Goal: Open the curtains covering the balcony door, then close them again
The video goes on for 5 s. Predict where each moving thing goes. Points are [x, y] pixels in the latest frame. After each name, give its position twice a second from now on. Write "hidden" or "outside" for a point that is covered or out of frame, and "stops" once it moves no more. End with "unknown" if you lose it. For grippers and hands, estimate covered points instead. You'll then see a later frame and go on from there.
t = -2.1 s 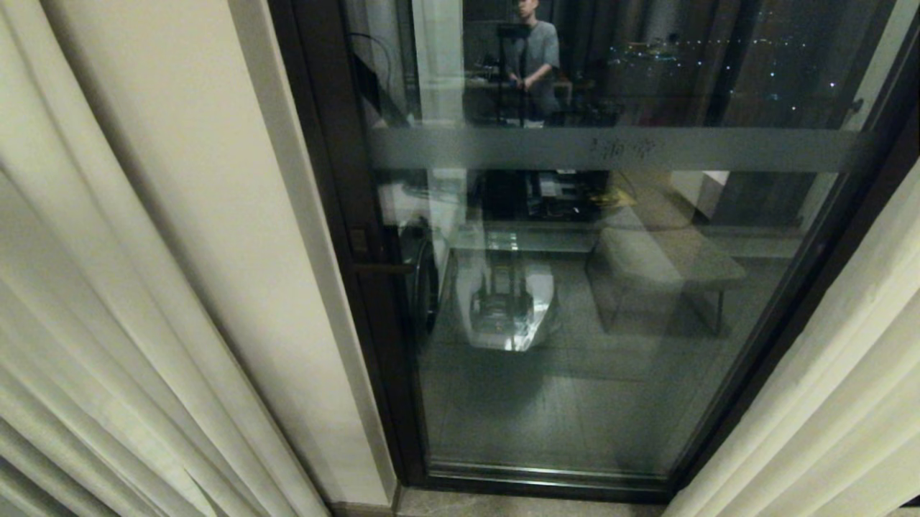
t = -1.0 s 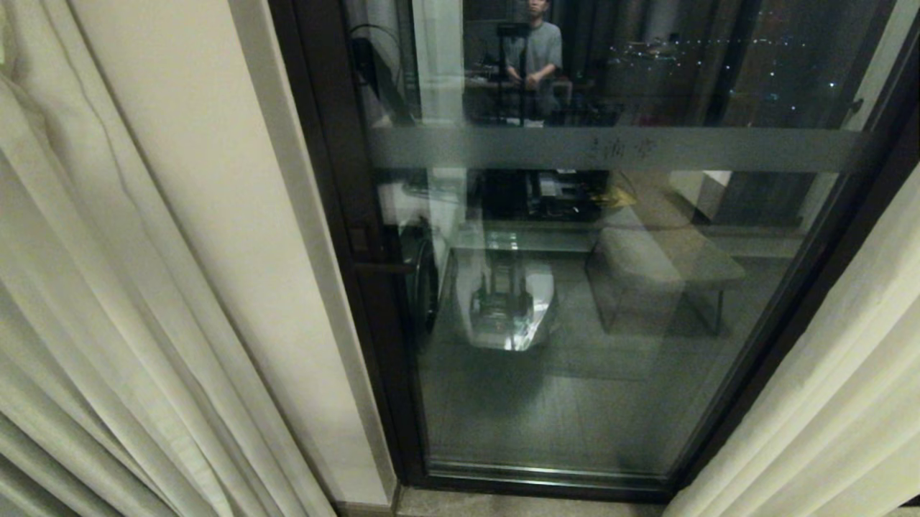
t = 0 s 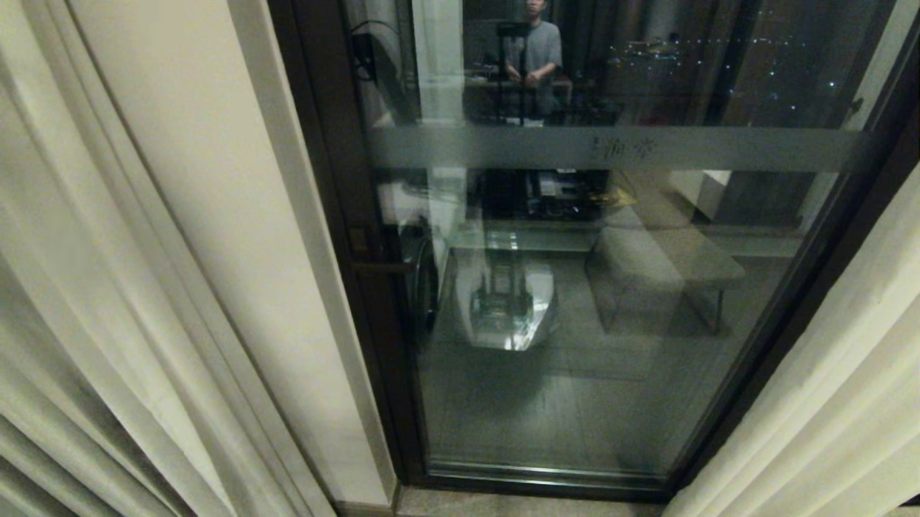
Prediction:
robot's left gripper: outside outside outside outside outside outside [70, 195] [108, 334] [59, 478] outside outside

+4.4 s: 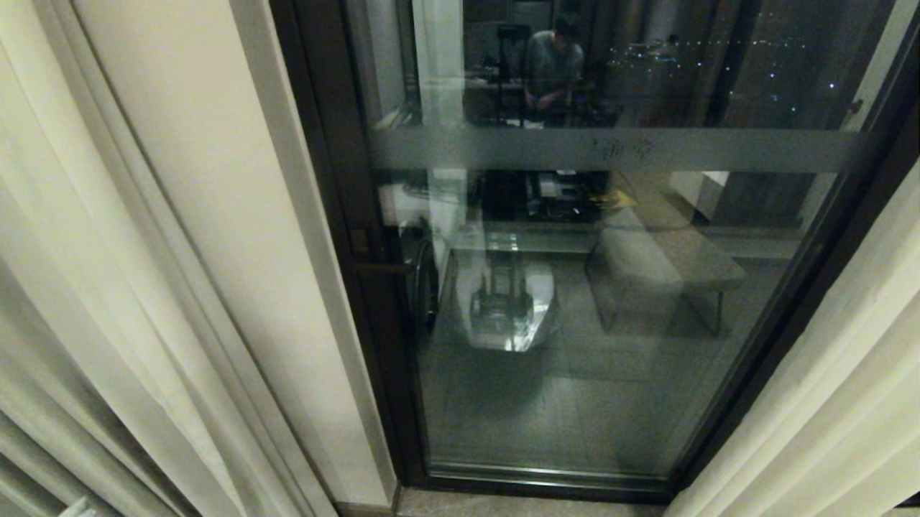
cream curtain: [112, 325] [112, 325] [112, 325] [112, 325] [112, 325] [112, 325] [112, 325] [111, 325] [107, 335] [98, 359] [89, 382]
cream curtain: [838, 402] [838, 402] [838, 402] [838, 402] [838, 402] [838, 402] [838, 402] [837, 400] [830, 379] [817, 333] [794, 304]

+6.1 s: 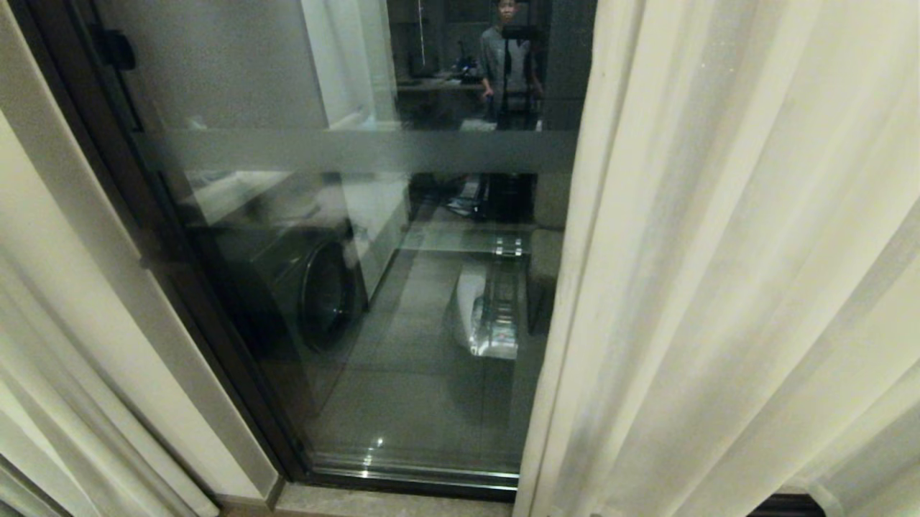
robot's right gripper: outside outside outside outside outside outside [843, 292] [661, 157] [628, 149] [632, 131] [612, 86]

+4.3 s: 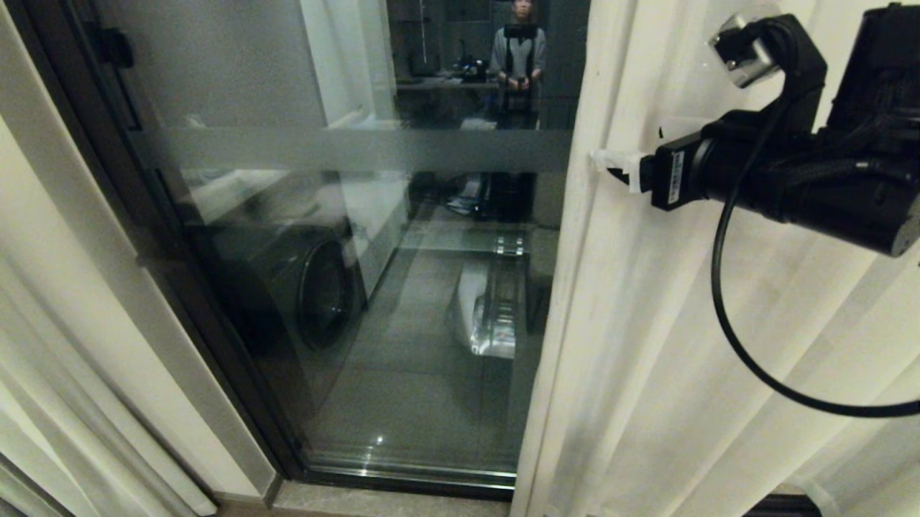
cream curtain: [735, 263] [735, 263] [735, 263] [736, 264] [746, 268] [754, 269] [763, 272] [780, 278] [796, 284] [806, 289] [806, 291]
robot's right gripper: [637, 143] [622, 102] [599, 81] [622, 90] [637, 83] [647, 78] [694, 87] [797, 94] [849, 94] [852, 99] [861, 103]

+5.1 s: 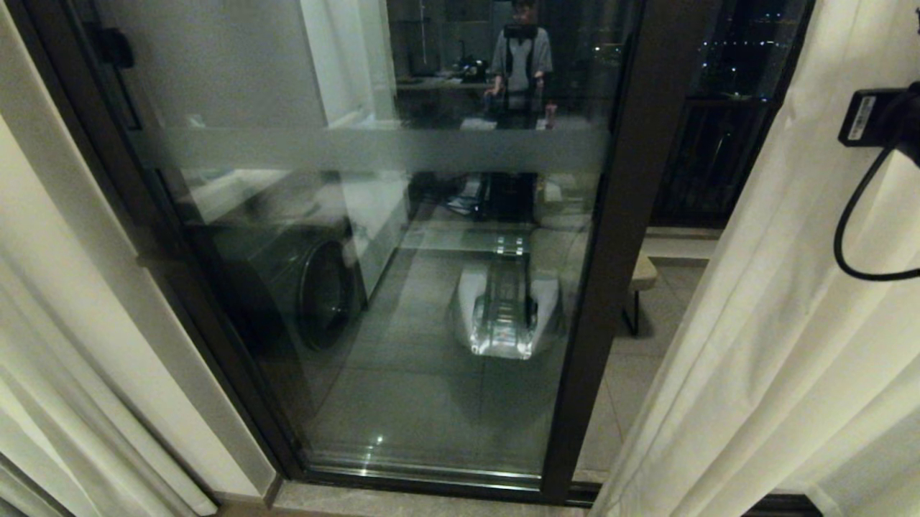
cream curtain: [69, 429] [69, 429] [69, 429] [68, 433] [64, 441] [58, 453] [50, 463] [42, 470] [34, 477] [27, 481] [20, 485]
cream curtain: [806, 292] [807, 292] [808, 293] [807, 293] [806, 295] [810, 298] [812, 300] [807, 297] [800, 294] [787, 288] [775, 281]
robot's right gripper: [866, 105] [870, 108] [872, 109] [871, 110] [890, 108] [917, 110] outside outside stops

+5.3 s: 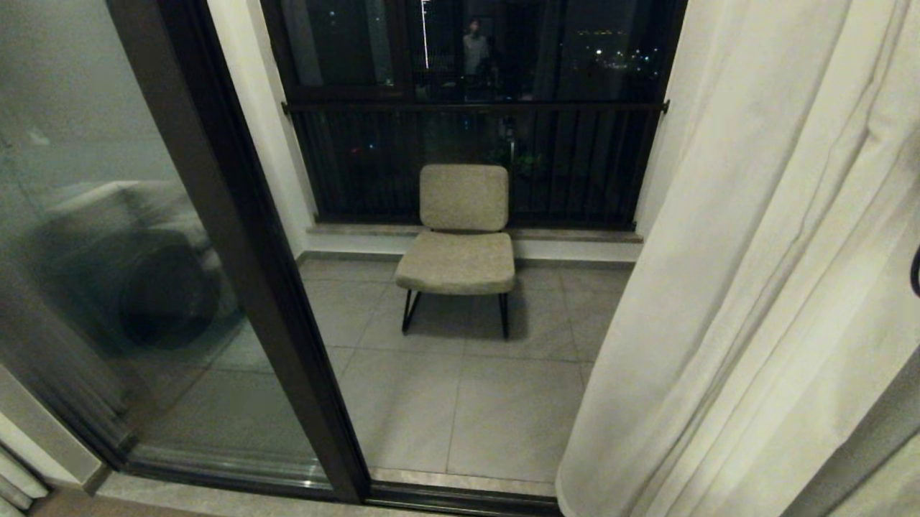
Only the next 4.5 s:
cream curtain: [766, 277] [780, 291] [793, 305] [805, 314] [811, 321] [820, 330] [826, 349] [831, 375] [842, 384] [850, 398]

